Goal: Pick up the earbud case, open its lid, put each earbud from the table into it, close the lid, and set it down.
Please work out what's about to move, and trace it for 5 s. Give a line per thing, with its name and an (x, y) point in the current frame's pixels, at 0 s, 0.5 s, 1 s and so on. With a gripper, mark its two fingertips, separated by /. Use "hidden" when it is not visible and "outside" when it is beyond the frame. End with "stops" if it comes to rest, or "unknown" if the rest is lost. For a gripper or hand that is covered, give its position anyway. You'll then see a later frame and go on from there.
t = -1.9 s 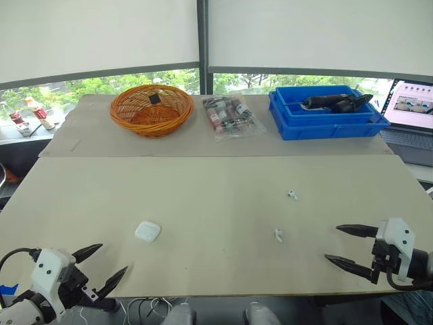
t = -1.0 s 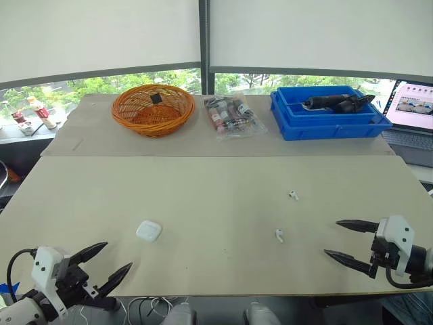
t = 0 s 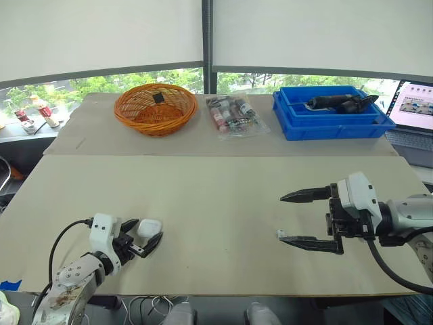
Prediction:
white earbud case: (150, 229) (147, 226) (196, 225) (218, 220) (227, 216) (231, 222) (235, 228) stops
left gripper: (139, 220)/(163, 232) (140, 219)/(160, 229) (193, 213)/(206, 235) (218, 206)/(225, 234) (228, 201)/(233, 233) (222, 205)/(228, 236) (220, 212)/(227, 244) (228, 221)/(233, 241) (229, 226)/(233, 238) (229, 224)/(236, 236) (228, 227)/(235, 239)
right gripper: (280, 199)/(279, 239) (278, 201)/(277, 242) (262, 207)/(256, 238) (234, 218)/(231, 235) (224, 220)/(221, 229) (230, 220)/(228, 231) (236, 221)/(234, 237) (234, 223)/(233, 238) (237, 221)/(238, 243) (236, 212)/(238, 243) (235, 201)/(236, 233)

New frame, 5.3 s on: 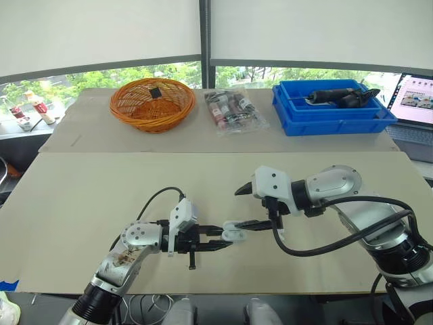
white earbud case: (234, 232) (212, 213) (199, 201) (199, 200) (199, 202) (200, 207) (201, 211) (203, 214) (203, 217) (204, 220) (206, 222)
white earbud: (279, 235) (279, 235) (279, 235) (279, 235) (282, 234) (289, 232) (295, 229) (321, 249) (338, 264) (339, 265) (316, 256)
left gripper: (227, 230)/(233, 242) (205, 214)/(213, 223) (193, 204)/(201, 211) (193, 203)/(201, 209) (193, 205)/(201, 212) (193, 210)/(202, 217) (194, 214)/(203, 222) (196, 217)/(205, 225) (196, 220)/(206, 228) (197, 223)/(207, 231) (199, 225)/(208, 233)
right gripper: (234, 194)/(234, 226) (300, 218)/(288, 243) (349, 233)/(329, 254) (348, 232)/(327, 254) (321, 226)/(304, 248) (310, 225)/(298, 241) (298, 225)/(293, 234) (314, 246)/(316, 254) (324, 252)/(332, 272) (326, 245)/(336, 273) (330, 247)/(337, 271)

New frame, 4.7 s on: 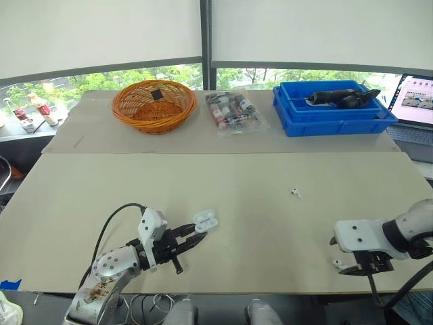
white earbud case: (205, 221) (206, 222) (207, 222) (204, 221) (187, 211) (178, 206) (179, 207) (180, 209) (183, 217) (183, 220) (184, 223)
white earbud: (339, 265) (300, 250) (262, 235) (235, 225) (232, 225) (231, 226) (232, 228) (233, 230) (321, 249) (336, 271) (338, 269)
left gripper: (198, 225)/(208, 232) (199, 225)/(209, 233) (200, 226)/(210, 233) (198, 224)/(207, 232) (182, 215)/(191, 221) (172, 210)/(182, 215) (173, 211)/(184, 216) (175, 213)/(185, 217) (178, 221)/(188, 226) (177, 224)/(187, 230) (178, 227)/(188, 232)
right gripper: (329, 244)/(338, 273) (330, 248)/(336, 269) (330, 253)/(333, 266) (315, 244)/(318, 259) (269, 230)/(269, 239) (239, 222)/(238, 229) (235, 224)/(233, 231) (230, 227)/(229, 234) (316, 246)/(317, 254) (331, 269)/(334, 276) (327, 256)/(335, 277)

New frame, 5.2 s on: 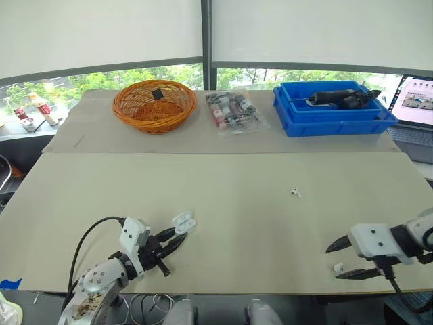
white earbud: (338, 268) (338, 268) (334, 264) (330, 260) (328, 259) (327, 259) (330, 263) (332, 267) (335, 267) (341, 267) (347, 267)
right gripper: (325, 252)/(335, 277) (347, 273)/(348, 278) (343, 271)/(343, 274) (337, 267)/(337, 270) (328, 252)/(335, 268) (322, 246)/(333, 269) (324, 254)/(331, 274) (326, 261)/(329, 277) (328, 259)/(328, 275) (336, 256)/(332, 275) (344, 254)/(336, 275)

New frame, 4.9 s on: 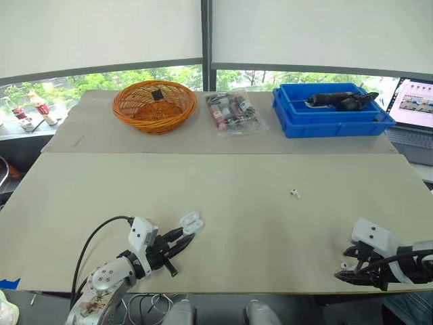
white earbud case: (191, 223) (191, 226) (191, 228) (192, 228) (194, 222) (214, 191) (215, 188) stops
white earbud: (347, 267) (348, 266) (348, 266) (347, 265) (335, 248) (239, 171) (229, 175) (220, 178) (214, 182) (214, 188) (212, 190)
left gripper: (185, 227)/(196, 234) (185, 230)/(195, 236) (185, 232)/(196, 238) (186, 232)/(196, 238) (188, 225)/(198, 230) (208, 195)/(219, 201) (209, 192)/(219, 198) stops
right gripper: (343, 254)/(334, 275) (349, 251)/(344, 274) (347, 250)/(344, 272) (342, 259)/(342, 271) (332, 243)/(330, 253) (238, 169)/(233, 173) (229, 172)/(223, 176) (219, 175)/(213, 179) (216, 177)/(204, 184) (220, 178)/(198, 193) (259, 184)/(235, 202)

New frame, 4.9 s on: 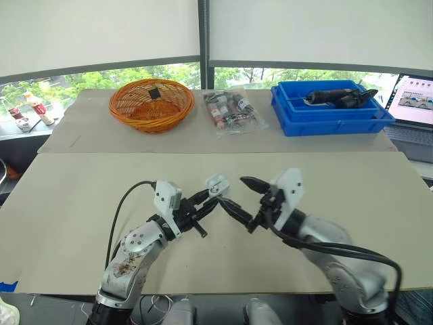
white earbud case: (217, 186) (206, 185) (204, 186) (209, 196) (211, 203) (211, 206) (213, 210) (212, 215) (214, 219) stops
white earbud: (214, 190) (204, 190) (202, 190) (207, 200) (208, 208) (208, 211) (210, 215) (209, 220) (212, 225) stops
white earbud: hidden (294, 195) (294, 195) (294, 195) (295, 194) (305, 218) (327, 254) (333, 262) stops
left gripper: (211, 189)/(221, 196) (200, 189)/(210, 194) (199, 190)/(209, 195) (203, 199)/(213, 205) (205, 207)/(214, 213) (204, 210)/(214, 217) (206, 214)/(216, 220) (205, 219)/(215, 226) (208, 223)/(218, 230) stops
right gripper: (239, 178)/(217, 197) (336, 207)/(308, 223) (363, 228)/(333, 239) (320, 197)/(296, 209) (298, 187)/(284, 194) (302, 214)/(298, 220) (320, 250)/(321, 259) (325, 256)/(329, 275) (330, 248)/(332, 271) (330, 250)/(331, 271) (329, 252)/(331, 272)

